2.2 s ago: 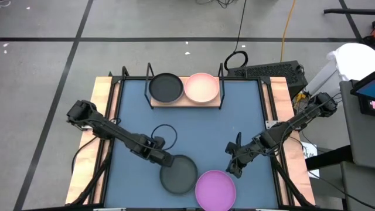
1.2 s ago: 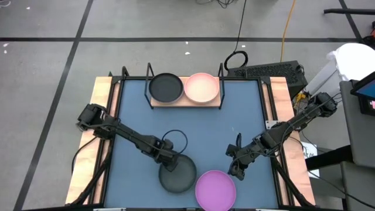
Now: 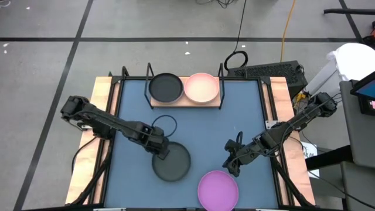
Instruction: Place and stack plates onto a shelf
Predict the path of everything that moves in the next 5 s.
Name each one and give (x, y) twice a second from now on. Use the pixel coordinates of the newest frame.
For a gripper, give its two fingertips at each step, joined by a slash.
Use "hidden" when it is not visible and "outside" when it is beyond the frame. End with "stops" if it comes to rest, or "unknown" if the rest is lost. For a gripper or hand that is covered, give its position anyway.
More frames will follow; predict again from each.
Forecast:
dark gray plate: (171, 161) (166, 152) (170, 134) (177, 96) (168, 65) (171, 64) (168, 73) (166, 81) (166, 84) (166, 88) (166, 90)
robot's left gripper: (157, 151)/(158, 151) (154, 139)/(154, 140) (158, 121)/(159, 121) (164, 83)/(164, 84) (153, 55)/(153, 56) (157, 53)/(158, 53) (156, 64)/(156, 64) (158, 66)/(158, 67) (161, 69)/(161, 69) (162, 68)/(163, 70) (163, 71)/(164, 73)
robot's right gripper: (222, 166)/(223, 165) (221, 164)/(222, 163) (220, 160)/(220, 159) (219, 159)/(220, 158) (219, 159)/(220, 158) (218, 156)/(219, 155) (217, 153)/(217, 152) stops

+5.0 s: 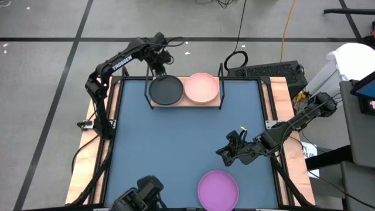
robot's left gripper: (163, 71)/(164, 73) (175, 98)/(175, 101) (180, 112)/(180, 112) (171, 112)/(171, 112) (173, 108)/(173, 108) (174, 104)/(174, 104) (177, 110)/(177, 110) (175, 141)/(175, 141) (172, 161)/(172, 161) (172, 175)/(172, 175) (174, 172)/(174, 172)
robot's right gripper: (216, 152)/(217, 151) (216, 150)/(217, 149) (216, 152)/(217, 151) (216, 152)/(217, 151) (216, 152)/(217, 151) (216, 152)/(217, 151) (217, 159)/(218, 158) (218, 160)/(219, 160) (227, 171)/(230, 170) (230, 177)/(235, 174) (230, 180)/(234, 177)

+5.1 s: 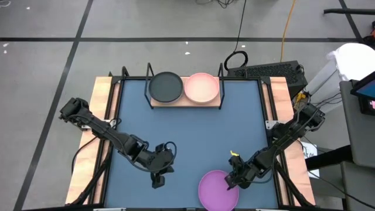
purple plate: (219, 191) (213, 188) (215, 178) (217, 168) (219, 158) (215, 134) (209, 109) (198, 88) (190, 68) (185, 52) (189, 56)
robot's left gripper: (173, 172)/(173, 172) (173, 167)/(173, 167) (175, 165)/(175, 165) (175, 157)/(175, 157) (173, 148)/(173, 148) (170, 135)/(170, 135) (169, 123)/(169, 123) (162, 118)/(162, 118) (161, 106)/(161, 106) (160, 95)/(161, 96) (160, 92)/(161, 93)
robot's right gripper: (230, 180)/(233, 178) (228, 180)/(228, 180) (221, 179)/(221, 179) (226, 171)/(226, 171) (235, 152)/(235, 152) (235, 131)/(235, 131) (228, 110)/(228, 110) (216, 86)/(216, 86) (210, 70)/(210, 70) (201, 61)/(201, 61) (212, 37)/(212, 37)

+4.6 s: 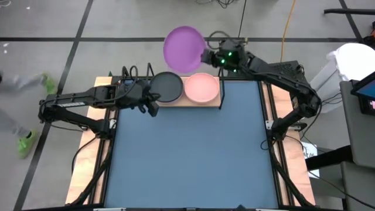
purple plate: (185, 49) (190, 58) (195, 67) (199, 75) (201, 79) (202, 82) (203, 84) (202, 85) stops
robot's left gripper: (160, 94)/(161, 95) (160, 92)/(161, 93) (160, 92)/(161, 93) (160, 92)/(161, 93) (160, 92)/(161, 93) (160, 92)/(161, 93) (160, 92)/(161, 93) (160, 92)/(161, 93) (163, 91)/(164, 93) (162, 93)/(163, 95) (150, 94)/(150, 94)
robot's right gripper: (203, 55)/(203, 55) (213, 37)/(213, 37) (217, 52)/(217, 52) (210, 64)/(210, 64) (210, 68)/(210, 68) (211, 69)/(212, 69) (212, 68)/(213, 67) (209, 73)/(210, 72) (204, 82)/(205, 82) (200, 87)/(200, 87) (200, 96)/(200, 96)

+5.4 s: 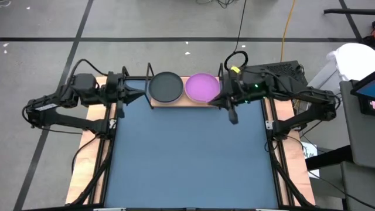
robot's left gripper: (146, 92)/(146, 92) (145, 105)/(145, 105) (148, 110)/(148, 110) (152, 115)/(152, 115) (151, 119)/(151, 119) (147, 119)/(147, 120) (143, 119)/(143, 120) (147, 122)/(147, 123) stops
robot's right gripper: (208, 103)/(208, 103) (217, 120)/(217, 120) (224, 123)/(224, 123) (226, 128)/(226, 128) (227, 130)/(227, 130) (228, 131)/(228, 131) (229, 131)/(229, 131) (229, 131)/(229, 131) (231, 130)/(231, 130) (235, 129)/(235, 129) (236, 131)/(236, 131)

